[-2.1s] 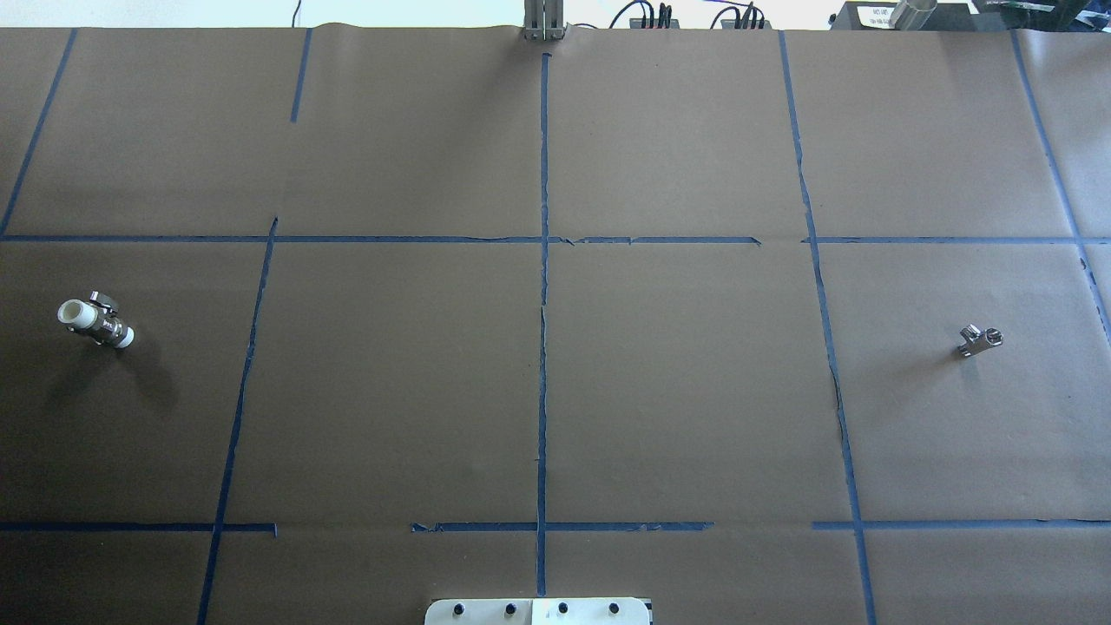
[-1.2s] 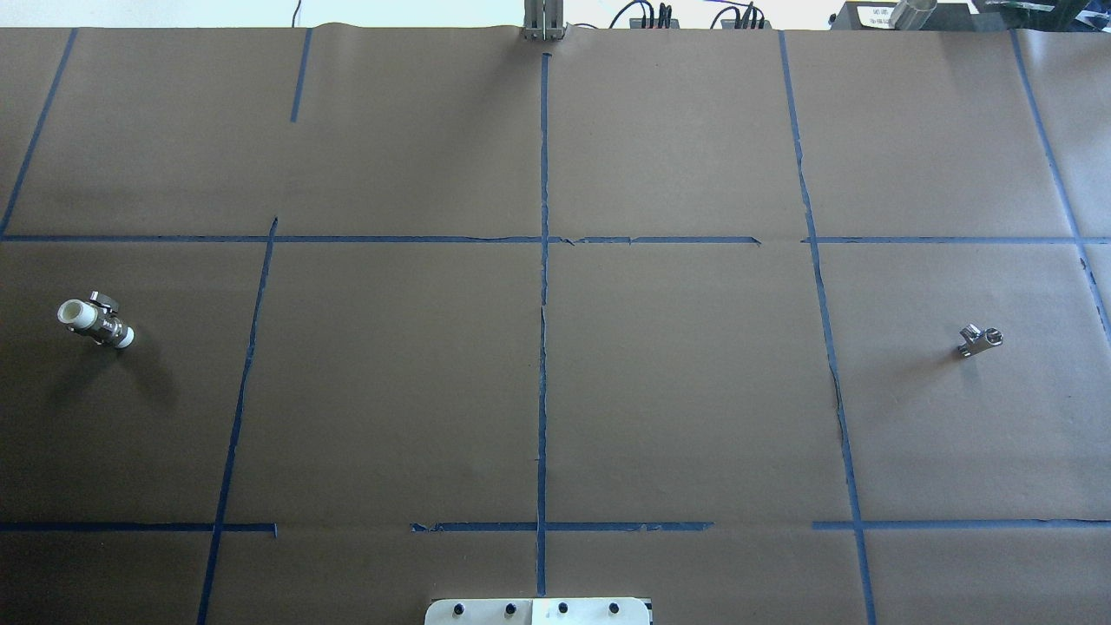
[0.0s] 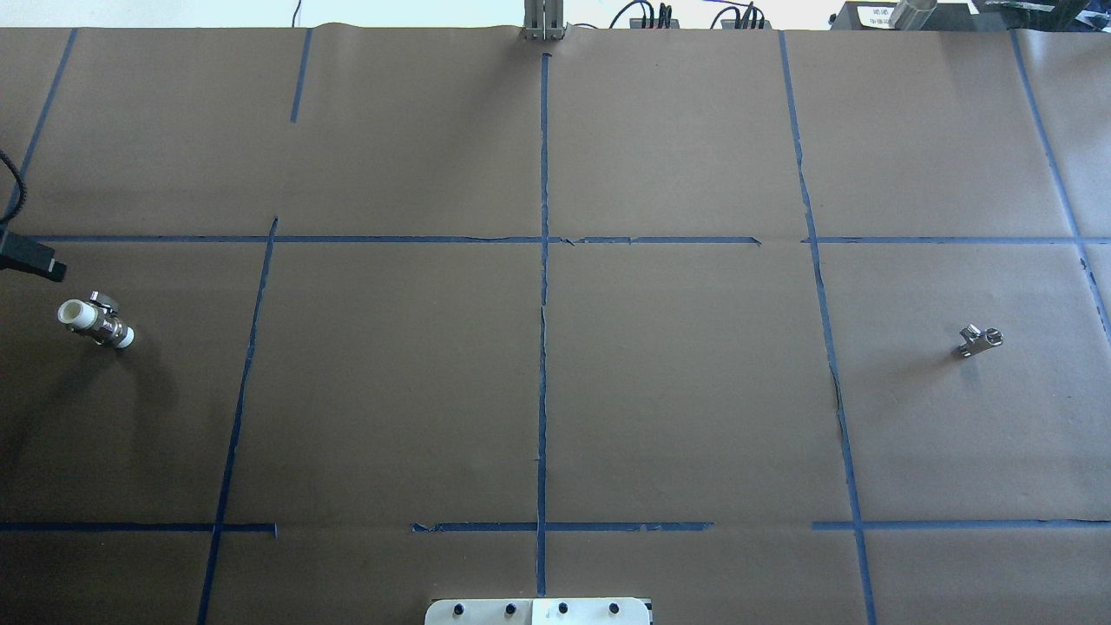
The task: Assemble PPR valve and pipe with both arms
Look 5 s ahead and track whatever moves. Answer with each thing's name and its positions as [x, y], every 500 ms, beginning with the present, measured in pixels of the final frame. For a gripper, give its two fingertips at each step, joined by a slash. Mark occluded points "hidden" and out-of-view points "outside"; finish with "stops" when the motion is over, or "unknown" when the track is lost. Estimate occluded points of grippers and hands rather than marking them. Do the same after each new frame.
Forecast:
white PPR valve with metal body: [97, 321] [97, 321] [97, 321] [98, 321] [105, 316] [159, 293] [329, 272] [468, 288] [546, 300] [543, 307] [540, 314]
robot's left gripper: outside/[54, 274] [46, 292]/[109, 294] [58, 305]/[117, 308] [77, 313]/[102, 314] [83, 309]/[107, 311] [129, 266]/[154, 267] [310, 254]/[337, 256] [496, 272]/[523, 272] [539, 289]/[566, 290] [530, 300]/[556, 301] [511, 301]/[562, 303]

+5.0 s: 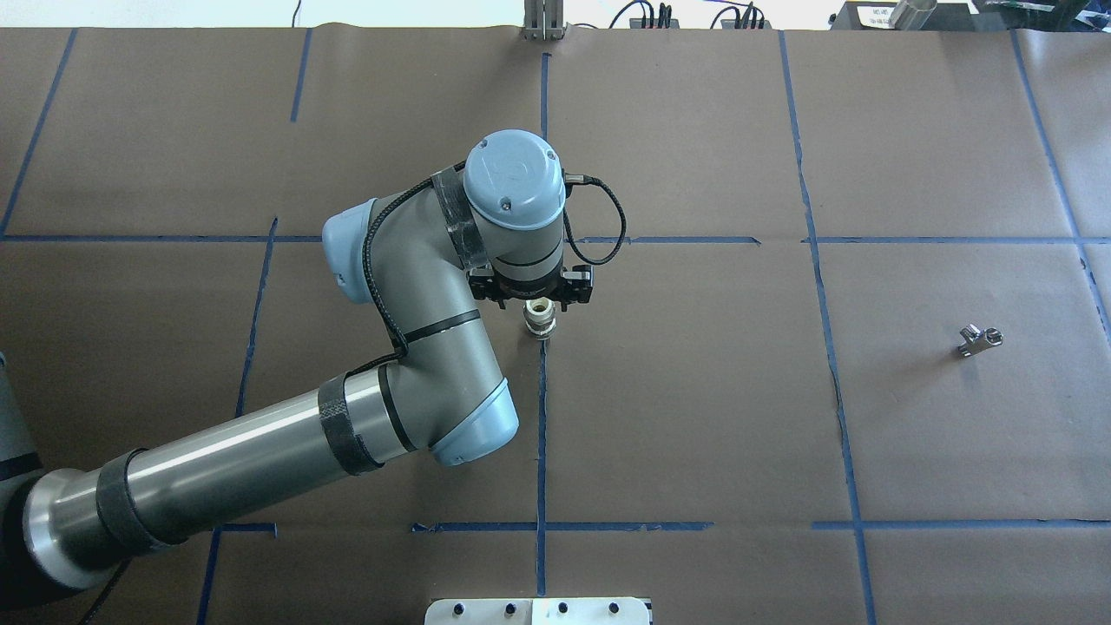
small chrome pipe fitting: [979, 340] [979, 340] [979, 340] [979, 340] [979, 340] [979, 340] [979, 340] [979, 340] [979, 340] [984, 336] [973, 311]
robot's left gripper: [512, 301]/[561, 303] [482, 278]/[550, 279] [342, 238]/[413, 251] [86, 184]/[153, 203] outside outside outside stops
robot's right gripper: outside outside outside outside [1102, 277]/outside [979, 309]/[1037, 300] [957, 346]/[1009, 319] [970, 361]/[1012, 332] [969, 359]/[1003, 335] [978, 351]/[995, 339] [979, 319]/[994, 312]

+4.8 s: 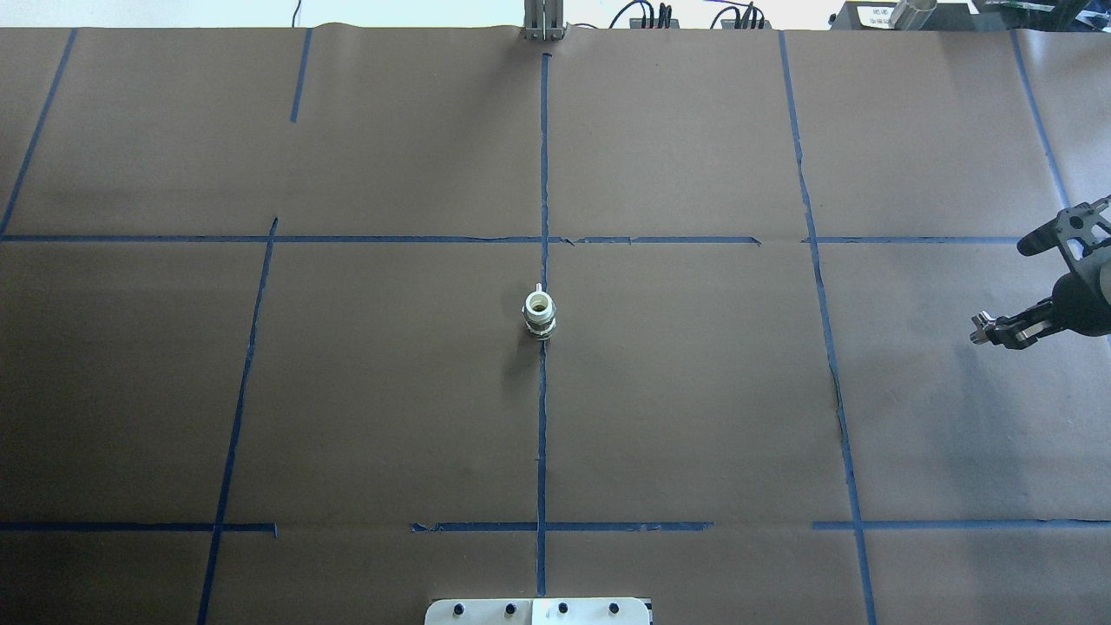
small chrome pipe fitting: [991, 330] [942, 279] [790, 274] [651, 285] [574, 288] [561, 287] [548, 287] [539, 284] [537, 287] stops
robot's right gripper: [986, 337]/[1000, 328] [931, 287]/[949, 281] [778, 271]/[798, 268] [643, 288]/[665, 289] [553, 286]/[576, 289] [542, 281]/[564, 284] [536, 291]/[558, 292] [528, 284]/[549, 286] [526, 286]/[547, 288] [524, 291]/[546, 292] [525, 295]/[547, 296]

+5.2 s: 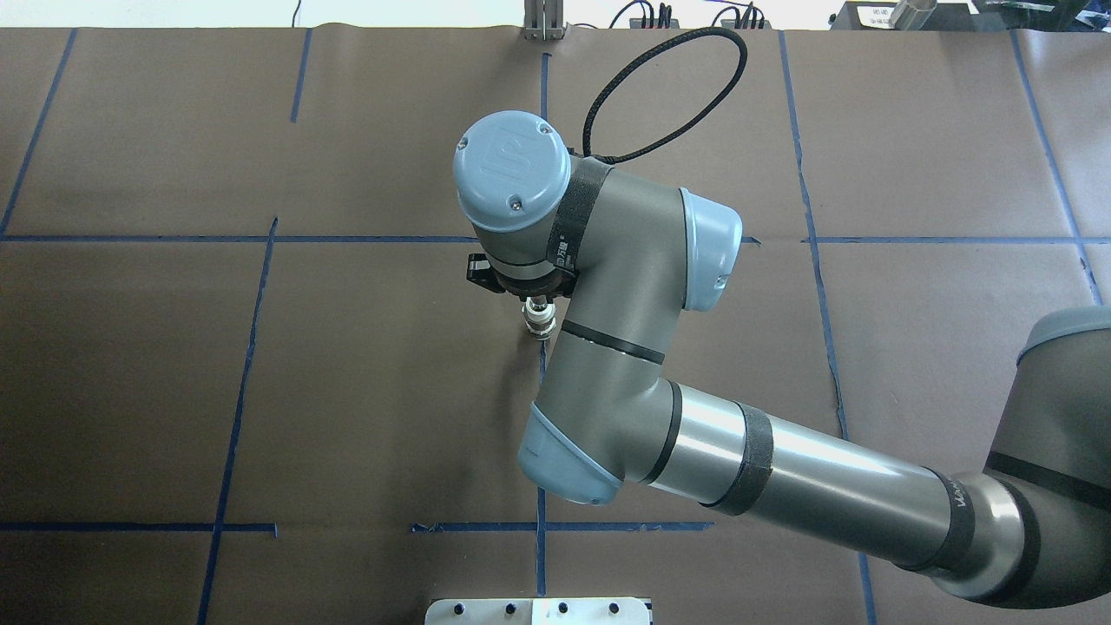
robot's right gripper: [526, 295]/[547, 297] [525, 294]/[546, 296] [522, 293]/[543, 294] [526, 294]/[546, 296] [526, 298]/[547, 300] [512, 298]/[559, 300] [504, 280]/[576, 284] [631, 200]/[702, 196] [879, 145]/[943, 124] outside outside

